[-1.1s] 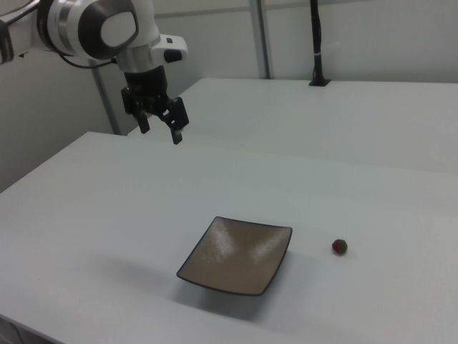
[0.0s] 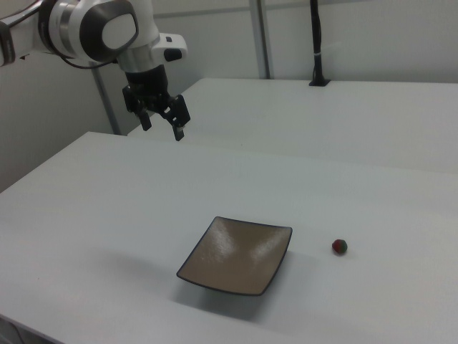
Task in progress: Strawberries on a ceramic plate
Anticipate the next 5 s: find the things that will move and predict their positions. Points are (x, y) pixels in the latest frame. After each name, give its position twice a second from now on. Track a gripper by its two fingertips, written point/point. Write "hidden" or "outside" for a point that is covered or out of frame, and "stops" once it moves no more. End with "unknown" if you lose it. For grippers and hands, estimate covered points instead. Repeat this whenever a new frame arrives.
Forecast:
small red and green strawberry: (339, 247) (339, 247) (339, 247) (339, 247) (339, 247) (339, 247) (339, 247) (339, 245) (339, 243) (314, 230) (281, 213)
gripper: (179, 138)/(150, 130) (193, 138)/(164, 128) (254, 141)/(226, 128) (306, 169)/(276, 156) (336, 198)/(301, 191) (348, 227)/(312, 222) (357, 242)/(323, 237) (351, 247)/(330, 244) (349, 245)/(334, 243) (340, 220)/(325, 218) (299, 197)/(284, 196)

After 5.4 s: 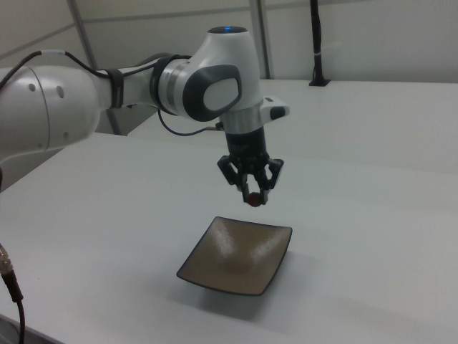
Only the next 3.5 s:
small red and green strawberry: (255, 199) (249, 220) (243, 242) (238, 257) (233, 263) stops
gripper: (265, 202)/(249, 201) (241, 231)/(225, 229) (241, 252)/(226, 250) (249, 256)/(233, 255) (253, 224)/(218, 223) (207, 152)/(173, 147) (171, 130)/(142, 121) (159, 135)/(125, 131)

